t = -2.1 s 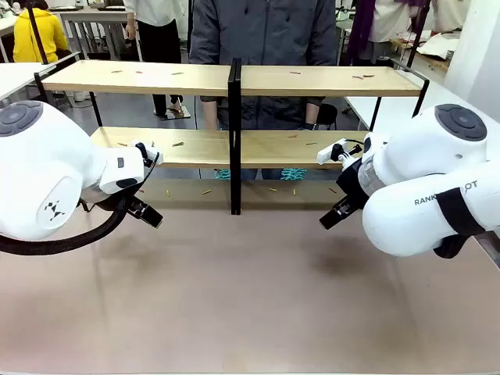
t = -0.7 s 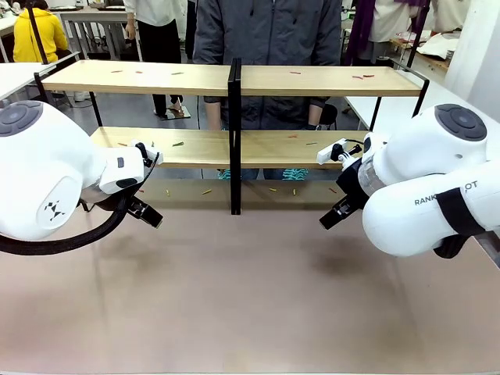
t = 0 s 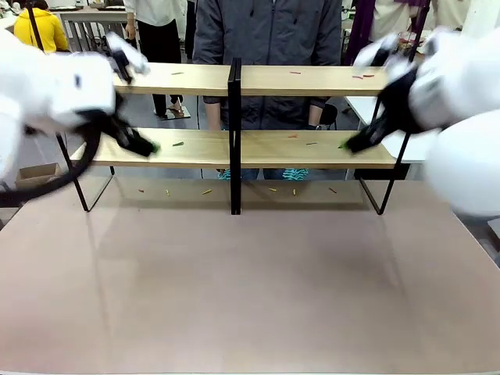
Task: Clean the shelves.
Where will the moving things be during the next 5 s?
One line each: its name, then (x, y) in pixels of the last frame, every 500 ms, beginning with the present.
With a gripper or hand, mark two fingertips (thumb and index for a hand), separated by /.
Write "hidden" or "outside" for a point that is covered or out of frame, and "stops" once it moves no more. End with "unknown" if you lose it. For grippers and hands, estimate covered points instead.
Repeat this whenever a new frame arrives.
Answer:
turquoise microfiber duster: (229, 165) (231, 165) (244, 154) (250, 106) (247, 37) (235, 6) (217, 3) (197, 10) (192, 21) stops
hand on the left: (223, 159)/(220, 170) (225, 159)/(220, 170) (238, 139)/(232, 152) (248, 87)/(245, 99) (251, 25)/(253, 33) (228, 1)/(241, 7) (195, 6)/(221, 11) (193, 27)/(220, 28) (196, 37)/(220, 34) stops
robot's left gripper: (154, 148)/(124, 122) (141, 111)/(106, 80) (134, 99)/(97, 79) (124, 75)/(82, 64) (126, 63)/(82, 51) stops
robot's right gripper: (377, 121)/(344, 144) (404, 87)/(366, 111) (404, 90)/(366, 115) (404, 93)/(367, 117) (404, 97)/(367, 121) (408, 95)/(370, 117) (419, 99)/(375, 111) (415, 94)/(371, 101) (422, 70)/(375, 74) (420, 75)/(373, 78) (420, 74)/(373, 78)

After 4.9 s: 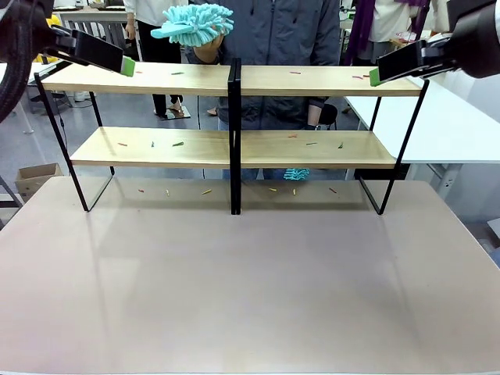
turquoise microfiber duster: (193, 24) (195, 23) (195, 22) (191, 23) (188, 25) (186, 25) (184, 25) (183, 27) (125, 6) hidden hidden
turquoise microfiber duster: (299, 165) (299, 165) (299, 165) (299, 165) (299, 165) (302, 165) (304, 165) (313, 165) (312, 167) (312, 177) hidden
hand on the left: (198, 39)/(220, 34) (199, 39)/(223, 33) (198, 38)/(223, 31) (197, 38)/(220, 31) (197, 37)/(218, 30) (200, 34)/(218, 25) (203, 32)/(219, 21) (207, 32)/(221, 21) (236, 115)/(234, 124) (223, 164)/(217, 172) (227, 173)/(221, 181)
hand on the right: (305, 152)/(308, 162) (305, 152)/(308, 162) (305, 152)/(308, 162) (304, 152)/(307, 162) (305, 153)/(308, 163) (307, 153)/(311, 163) (310, 154)/(313, 164) (319, 154)/(322, 164) (317, 162)/(321, 173) (310, 169)/(320, 176) (312, 177)/(320, 182)
robot's left gripper: (127, 67)/(83, 54) (151, 65)/(128, 71) (89, 42)/(95, 83) (99, 25)/(108, 76) outside/(162, 46) (168, 11)/(170, 42) (171, 19)/(171, 34) (171, 24)/(171, 31) (126, 2)/(127, 10) outside outside

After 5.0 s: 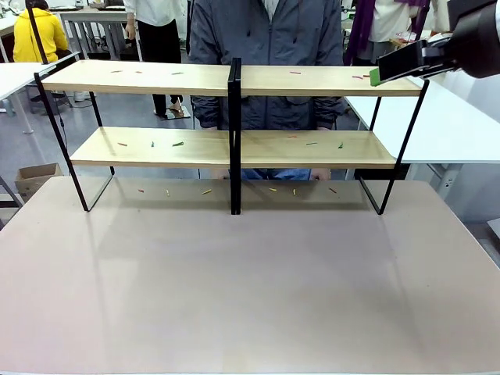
turquoise microfiber duster: hidden hidden hidden (66, 66) (115, 273) (113, 245) (95, 256) (77, 267) (76, 264) (101, 241) (140, 233)
turquoise microfiber duster: hidden (298, 173) (292, 154) (286, 129) (268, 98) (267, 112) (298, 116) (330, 120) (349, 120) (349, 116) (318, 130)
orange scrap: (292, 137) (292, 137) (292, 137) (292, 137) (292, 137) (292, 137) hidden hidden hidden (386, 193) (386, 193)
thin teal scrap: (311, 143) (311, 143) (311, 143) (311, 143) (311, 143) (311, 143) hidden hidden hidden (408, 195) (408, 195)
green scrap: (341, 145) (341, 145) (341, 145) (341, 145) (341, 145) (341, 145) hidden hidden hidden (391, 198) (391, 198)
hand on the left: (227, 173)/(221, 181) (236, 164)/(230, 175) (246, 136)/(242, 149) (256, 105)/(254, 116) (273, 76)/(267, 84) (284, 72)/(279, 81) (305, 82)/(300, 93) (325, 92)/(321, 105) (335, 98)/(332, 112) (327, 99)/(329, 111) (300, 115)/(301, 126)
hand on the right: (312, 177)/(320, 182) (311, 169)/(315, 177) (315, 159)/(320, 168) (322, 148)/(327, 159) (322, 151)/(327, 161) (326, 149)/(331, 159) (330, 148)/(335, 158) (334, 147)/(338, 157) (335, 146)/(340, 157) (332, 147)/(337, 157) (325, 153)/(330, 163)
robot's left gripper: outside outside outside outside (45, 282)/(43, 284) (67, 265)/(65, 266) (137, 259)/(133, 260) (17, 293)/(16, 293) outside (15, 287)/(14, 287) (139, 248)/(135, 249)

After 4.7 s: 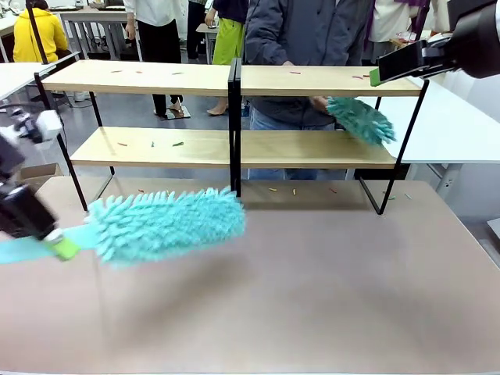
turquoise microfiber duster: (111, 232) (159, 234) (207, 236) (239, 231) (251, 225) (250, 218) (248, 213) (263, 213) (278, 213) (294, 212) (310, 211)
turquoise microfiber duster: (349, 114) (297, 140) (244, 166) hidden hidden hidden hidden hidden hidden (174, 110) (155, 111)
yellow scrap: (294, 191) (294, 191) (294, 191) (294, 191) (294, 191) (294, 191) (295, 192) (299, 192) (303, 193) (311, 191) (330, 191)
hand on the left: (324, 99)/(327, 111) (284, 125)/(283, 136) (243, 151)/(239, 162) (223, 163)/(217, 172) (220, 158)/(215, 168) (220, 146)/(214, 156) (217, 130)/(211, 140) (207, 106)/(200, 116) (197, 82)/(189, 92) (179, 68)/(170, 77) (155, 70)/(146, 79)
hand on the right: (331, 148)/(336, 158) (321, 157)/(326, 166) (312, 167)/(316, 175) (310, 172)/(315, 180) (311, 171)/(315, 179) (310, 161)/(314, 170) (310, 150)/(314, 160) (306, 148)/(310, 158) (302, 147)/(306, 157) (298, 146)/(302, 157) (296, 147)/(300, 157)
robot's left gripper: (65, 257)/(63, 258) (166, 274)/(162, 275) (176, 259)/(172, 260) (238, 266)/(233, 266) (246, 246)/(241, 247) (251, 246)/(246, 247) (248, 232)/(243, 233) (263, 220)/(258, 222) (279, 238)/(274, 239) (300, 237)/(295, 238) (313, 239)/(308, 240)

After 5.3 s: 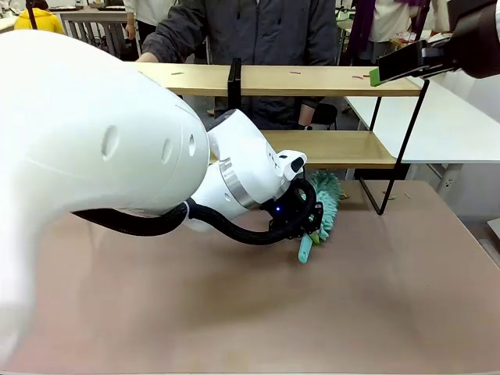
turquoise microfiber duster: (320, 213) (319, 237) (321, 247) (305, 238) (278, 223) (256, 210) (180, 164) (86, 105) hidden hidden hidden
turquoise microfiber duster: hidden hidden hidden hidden hidden hidden hidden (283, 109) (320, 36) (312, 40) (289, 42)
red scrap: (357, 77) (357, 77) (357, 77) (357, 77) (357, 77) (357, 77) (357, 77) (357, 77) (355, 77) (350, 78) (342, 78)
red scrap: (368, 76) (368, 76) (368, 76) (368, 76) (368, 76) (368, 76) (368, 76) (368, 76) (365, 76) (357, 78) (352, 79)
yellow scrap: (344, 196) hidden hidden hidden (372, 214) stops
hand on the left: (146, 72)/(136, 80) outside outside outside (207, 156)/(201, 166) (210, 165)/(203, 173) (217, 151)/(211, 159) (250, 90)/(243, 100) (284, 35)/(275, 49) (278, 30)/(271, 42) (253, 24)/(247, 35)
hand on the right: (295, 147)/(299, 157) (296, 149)/(300, 159) (294, 150)/(297, 161) (293, 155)/(297, 165) (295, 162)/(299, 172) (298, 164)/(303, 174) (300, 164)/(305, 173) (306, 158)/(310, 168) (315, 153)/(319, 163) (318, 154)/(321, 165) (317, 157)/(320, 168)
robot's left gripper: (319, 243)/(314, 244) (303, 262)/(298, 262) (297, 272)/(293, 272) (283, 241)/(280, 241) (255, 256)/(252, 256) (249, 256)/(247, 256) (139, 224)/(140, 224) outside outside outside outside

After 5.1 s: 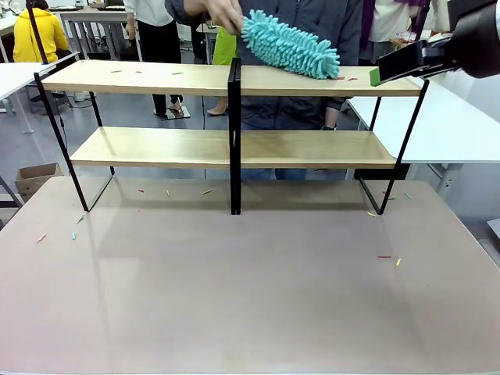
turquoise microfiber duster: hidden hidden (20, 209) (42, 228) (75, 234) (115, 231) (148, 228) (157, 225) (178, 219) (181, 215) (184, 211)
turquoise microfiber duster: (279, 41) (284, 49) (294, 70) (322, 38) (330, 34) (326, 48) (321, 59) (300, 79) (240, 165) hidden hidden
thin red scrap: (295, 73) (294, 77) hidden (260, 231) stops
red scrap: (339, 78) (348, 82) hidden (364, 87) (348, 128) (322, 194) (300, 247) (295, 247) stops
red scrap: (352, 79) (352, 79) hidden (353, 80) hidden hidden hidden (312, 269) stops
hand on the left: (242, 23)/(236, 34) (238, 32)/(229, 41) (246, 41)/(236, 52) (271, 23)/(259, 34) (280, 22)/(268, 34) (278, 32)/(267, 45) (277, 44)/(266, 57) (269, 74)/(257, 83) (233, 144)/(227, 154) (229, 155)/(223, 164) (226, 167)/(219, 175)
hand on the right: (316, 159)/(319, 169) (316, 156)/(319, 166) (317, 155)/(320, 166) (319, 154)/(322, 165) (321, 153)/(325, 163) (324, 151)/(328, 161) (327, 150)/(331, 160) (328, 150)/(332, 160) (319, 154)/(323, 164) (312, 162)/(317, 171) (306, 170)/(311, 178)
robot's left gripper: outside outside outside outside outside (115, 260)/(110, 261) (133, 257)/(128, 257) (146, 254)/(141, 254) (166, 244)/(161, 244) (176, 238)/(171, 239) (177, 239)/(173, 240)

